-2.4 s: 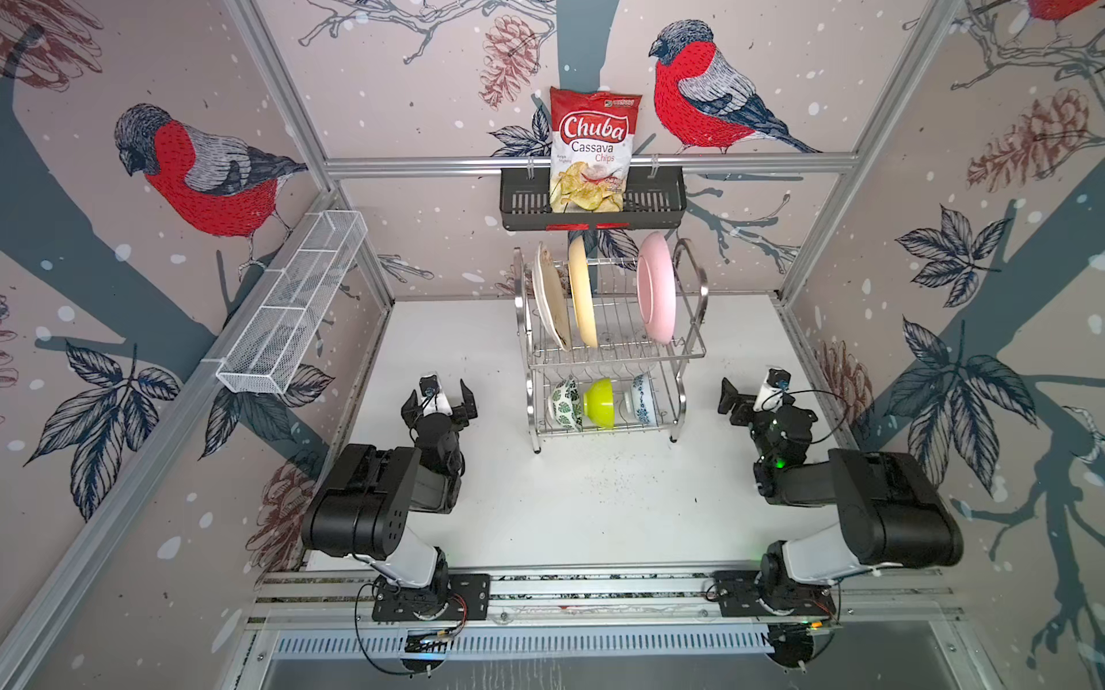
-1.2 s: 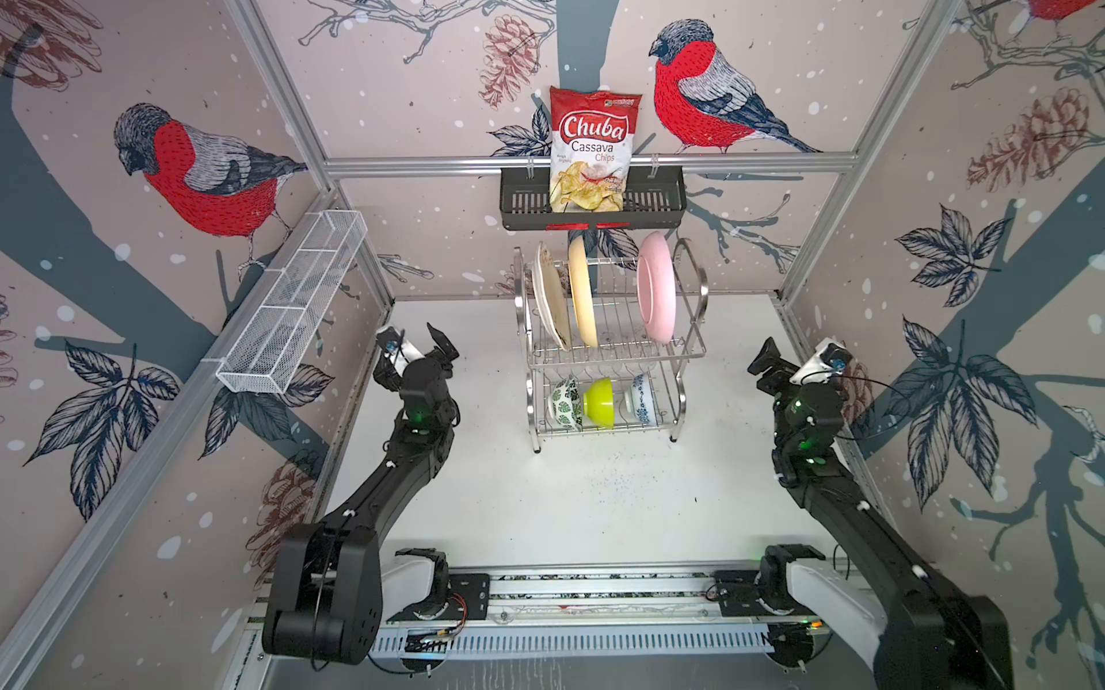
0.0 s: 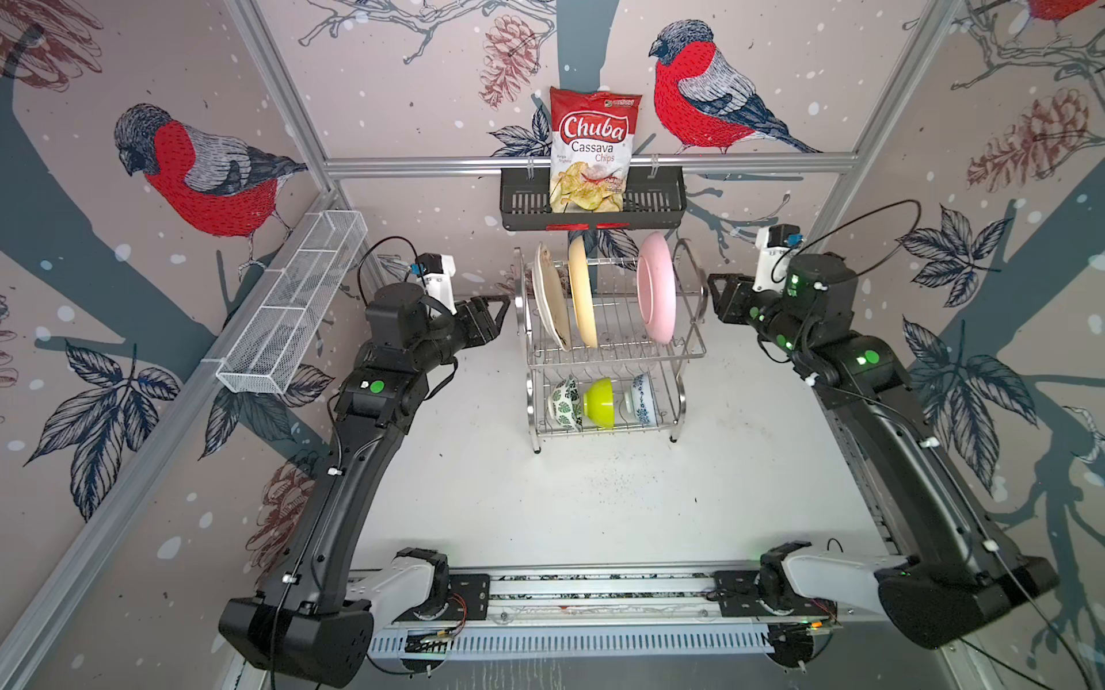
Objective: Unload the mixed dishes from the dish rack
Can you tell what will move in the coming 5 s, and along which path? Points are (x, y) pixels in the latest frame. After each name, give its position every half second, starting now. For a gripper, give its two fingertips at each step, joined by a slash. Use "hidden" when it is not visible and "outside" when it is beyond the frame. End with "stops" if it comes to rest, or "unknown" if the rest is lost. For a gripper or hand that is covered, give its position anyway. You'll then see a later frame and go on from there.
pink plate: (656, 288) (656, 288) (655, 281) (654, 269) (651, 260) stops
yellow plate: (582, 292) (582, 292) (582, 284) (582, 273) (581, 263) stops
white floral plate: (551, 295) (551, 295) (551, 287) (552, 275) (552, 265) stops
metal dish rack: (611, 342) (611, 342) (611, 336) (610, 326) (608, 318) stops
leaf-patterned bowl: (566, 405) (566, 405) (566, 397) (566, 384) (565, 373) stops
lime green bowl: (599, 404) (599, 404) (599, 396) (598, 382) (597, 372) stops
blue and white bowl: (641, 400) (641, 400) (640, 393) (638, 380) (636, 370) stops
robot's left gripper: (487, 304)/(508, 299) (518, 307)/(537, 305) (525, 306)/(538, 304) (529, 288)/(537, 287) (531, 268)/(540, 267) (522, 273)/(543, 270) (514, 279)/(538, 275) (511, 294)/(536, 291) (514, 305)/(538, 302) stops
robot's right gripper: (709, 277)/(729, 279) (687, 279)/(706, 280) (680, 286)/(696, 287) (683, 276)/(690, 275) (679, 254)/(686, 254) (670, 257)/(691, 259) (678, 236)/(700, 237) (651, 233)/(664, 234) (638, 242)/(647, 244) stops

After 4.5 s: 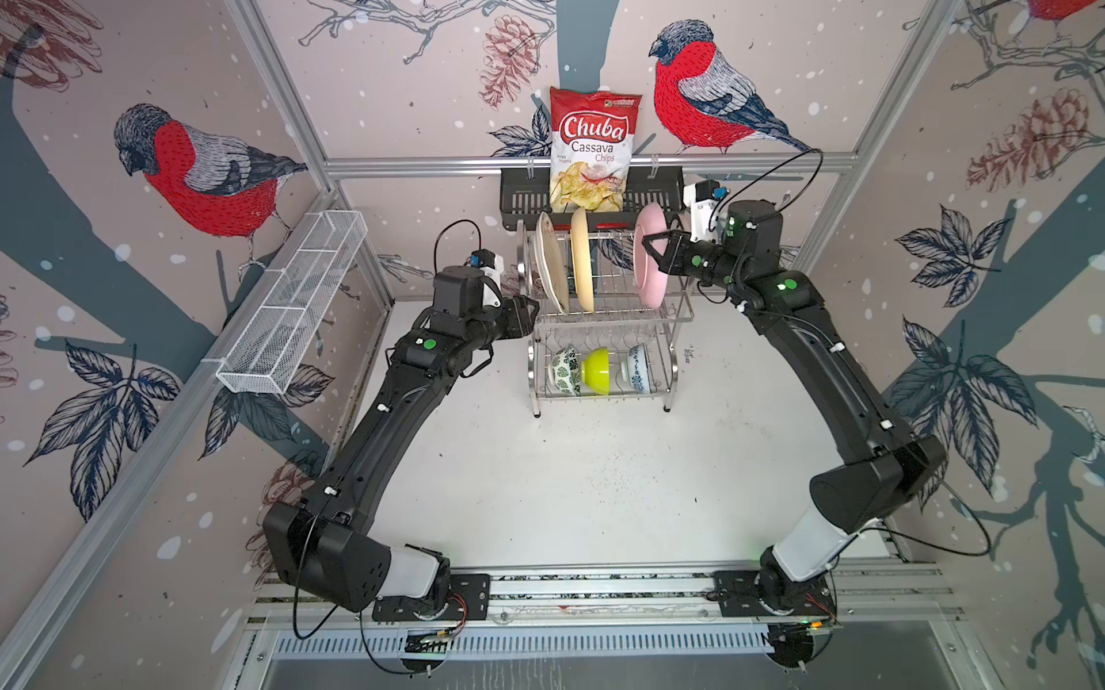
pink plate: (651, 255) (651, 252) (651, 237) (651, 288) (636, 389) (621, 450) (608, 480) (594, 492) (603, 493) (613, 461) (613, 440)
robot's left gripper: (515, 308)/(538, 305) (515, 310)/(539, 308) (513, 307)/(538, 304) (490, 297)/(517, 292) (505, 318)/(530, 311) (510, 374)/(534, 367) (529, 440)/(562, 436) (535, 461)/(562, 456) (564, 453)/(568, 451) (572, 426)/(575, 426) (564, 430)/(566, 429)
robot's right gripper: (642, 241)/(646, 241) (644, 237)/(648, 238) (648, 218)/(651, 219) (654, 272)/(657, 271) (646, 395)/(648, 393) (603, 467)/(607, 464) (578, 509)/(582, 504) (559, 523)/(564, 518) (554, 517)/(558, 513) (568, 485)/(574, 480) (560, 476)/(580, 458)

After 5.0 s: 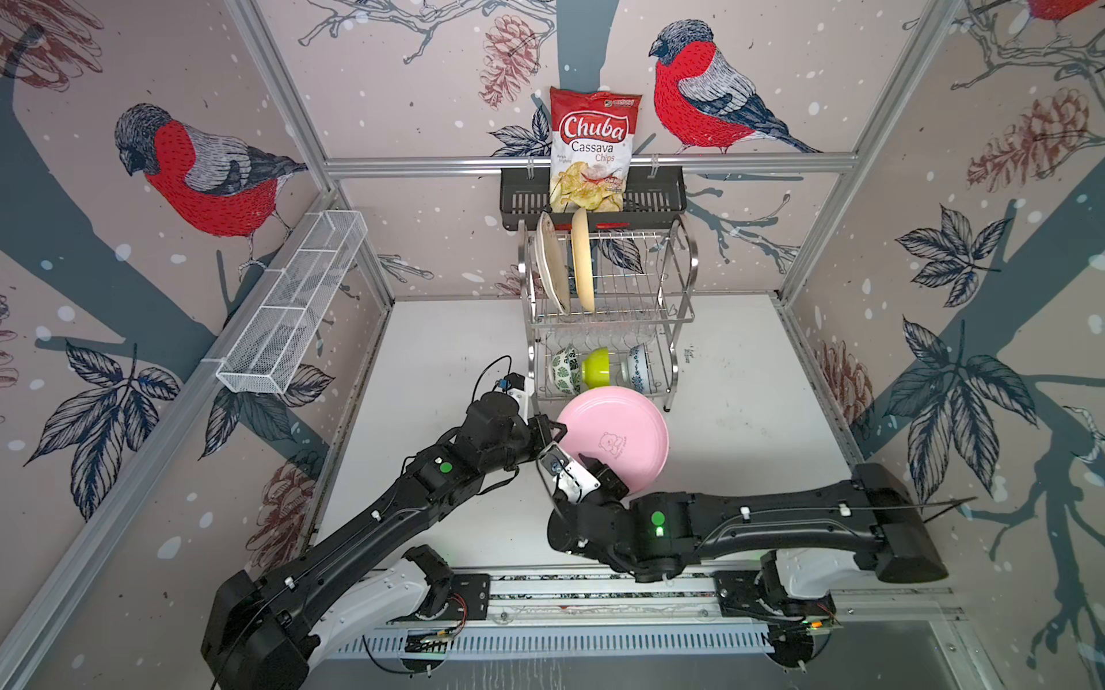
pink plate: (613, 440) (596, 424) (585, 435) (587, 439) (588, 446) (591, 455) (600, 465) stops
robot's left gripper: (564, 430)/(566, 429) (550, 420)/(552, 419) (540, 424)/(542, 424) (541, 427)/(543, 427) (546, 433)/(548, 433) (539, 443)/(554, 440) (520, 433)/(547, 427) (515, 433)/(543, 426) (515, 434)/(543, 426) (513, 431)/(541, 424) (505, 421)/(535, 414)
robot's right gripper: (560, 476)/(580, 458) (527, 514)/(545, 486) (613, 443)/(629, 437) (649, 429)/(663, 433) (629, 437)/(637, 439) (632, 451)/(634, 452) (642, 465)/(644, 466) (647, 471)/(649, 471) (644, 471)/(649, 472) (651, 447)/(659, 450) (664, 353)/(678, 354)

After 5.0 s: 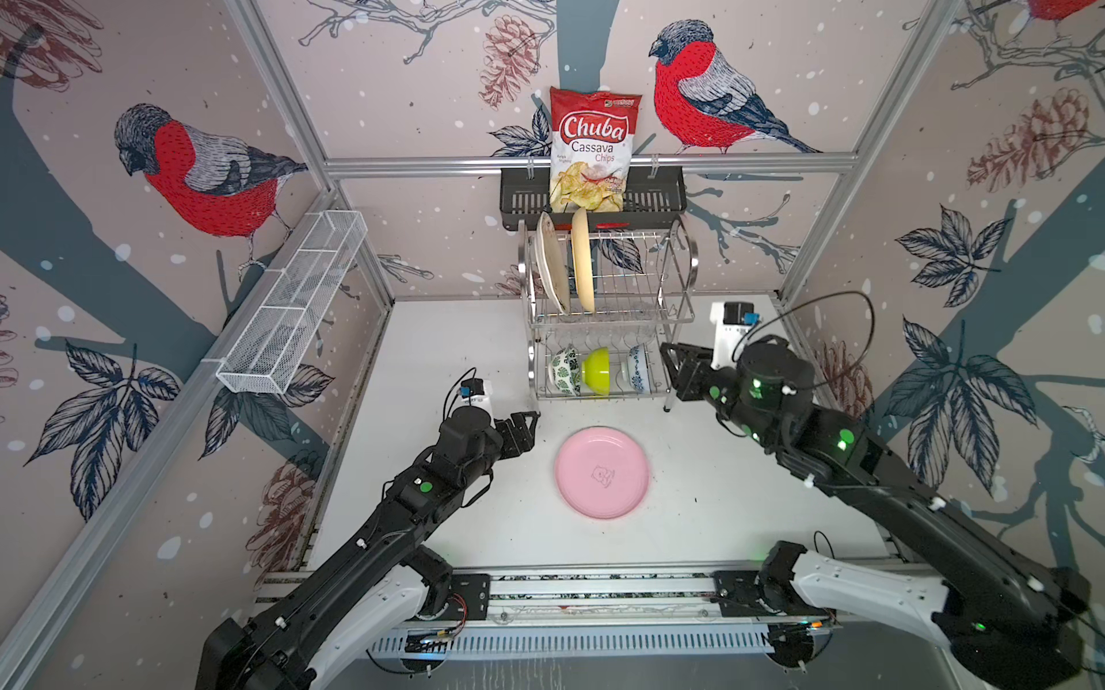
yellow plate: (582, 260) (582, 260) (582, 260) (586, 257) (585, 251) (580, 254) (591, 343) (609, 416) (593, 443) (578, 444) (580, 449)
robot's left gripper: (505, 422)/(535, 415) (506, 425)/(536, 418) (507, 426)/(538, 420) (508, 429)/(539, 422) (511, 427)/(541, 421) (506, 430)/(537, 423) (488, 399)/(528, 391) (491, 388)/(535, 382) (521, 403)/(559, 400) (545, 433)/(552, 432) (550, 429)/(555, 428)
robot's right gripper: (661, 345)/(675, 345) (597, 269)/(620, 264) (574, 256)/(595, 252) (568, 263)/(578, 261) (574, 256)/(580, 255) (574, 250)/(580, 249) (581, 381)/(588, 376) (604, 454)/(610, 448) (579, 476)/(583, 470) (562, 479)/(565, 473) (550, 475)/(557, 461)

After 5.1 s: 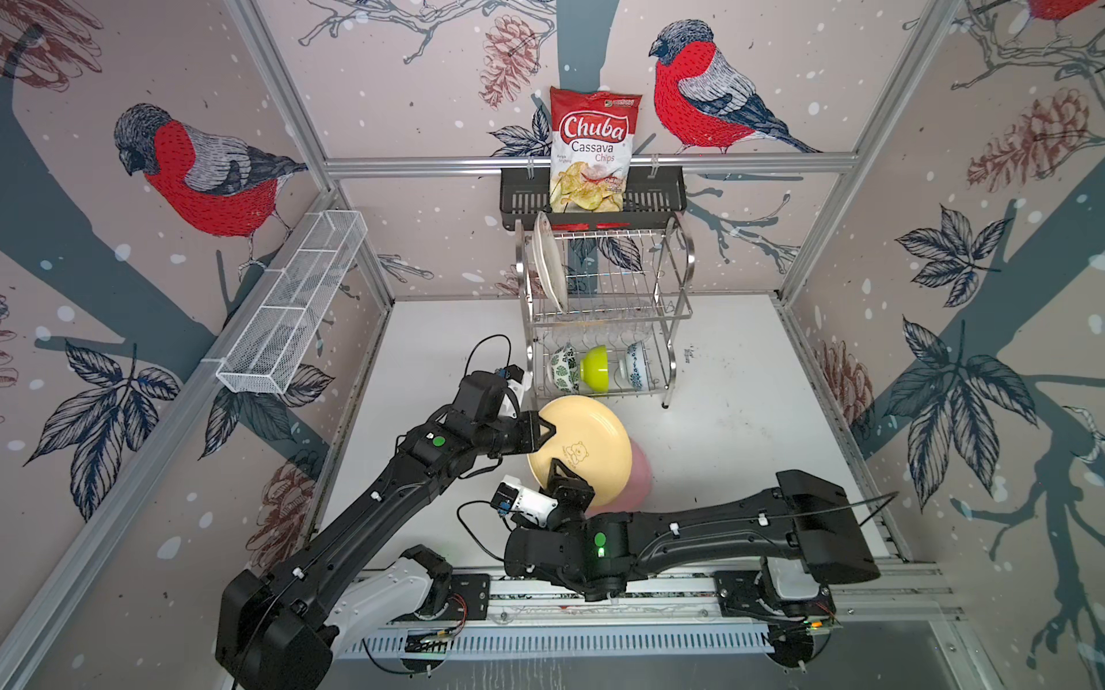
yellow plate: (580, 450) (581, 450) (582, 450) (584, 448) (582, 453) (590, 463) (603, 473) (609, 464) (602, 464) stops
robot's left gripper: (550, 431)/(555, 430) (549, 435)/(554, 434) (551, 431)/(556, 430) (554, 427)/(559, 426) (554, 428)/(559, 428) (537, 425)/(564, 423) (531, 423)/(559, 421) (531, 423)/(559, 421) (529, 426)/(558, 423) (527, 428)/(556, 425) (511, 395)/(545, 394)
robot's right gripper: (546, 477)/(555, 460) (519, 498)/(535, 472) (600, 437)/(615, 430) (625, 443)/(637, 442) (625, 445)/(627, 445) (634, 458)/(636, 458) (648, 471)/(650, 471) (652, 464)/(653, 464) (643, 463)/(645, 464) (634, 463)/(647, 465) (636, 413)/(654, 415)

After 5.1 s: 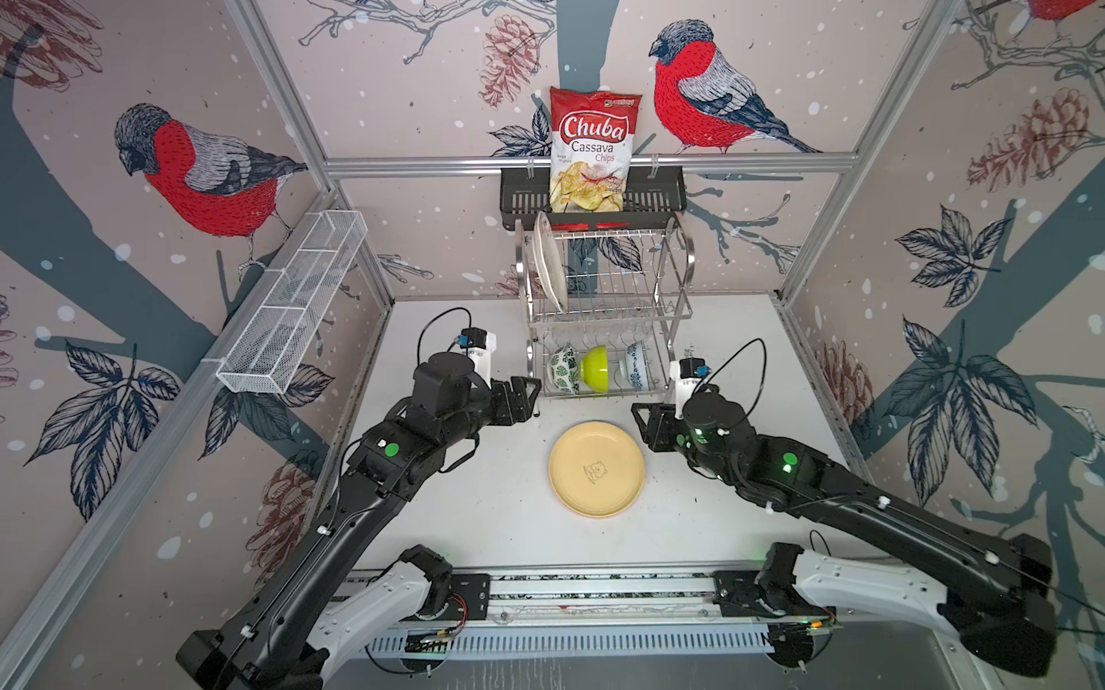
white floral plate: (549, 262) (549, 262) (549, 262) (549, 262) (546, 261) (547, 258) (556, 254) (558, 241) (574, 258) (568, 364) (552, 440)
robot's left gripper: (505, 383)/(539, 382) (499, 328)/(536, 327) (478, 311)/(508, 302) (493, 300)/(522, 292) (510, 289)/(531, 283) (526, 276)/(535, 275) (526, 277)/(535, 276) (523, 280)/(539, 277) (504, 283)/(536, 277) (471, 306)/(514, 298) (477, 349)/(518, 344)
robot's right gripper: (632, 407)/(651, 407) (574, 345)/(603, 339) (537, 287)/(575, 280) (534, 280)/(568, 274) (534, 282)/(561, 275) (536, 278)/(554, 274) (550, 274)/(557, 273) (547, 258)/(554, 257) (558, 290)/(567, 287) (572, 408)/(581, 402) (556, 470)/(561, 464)

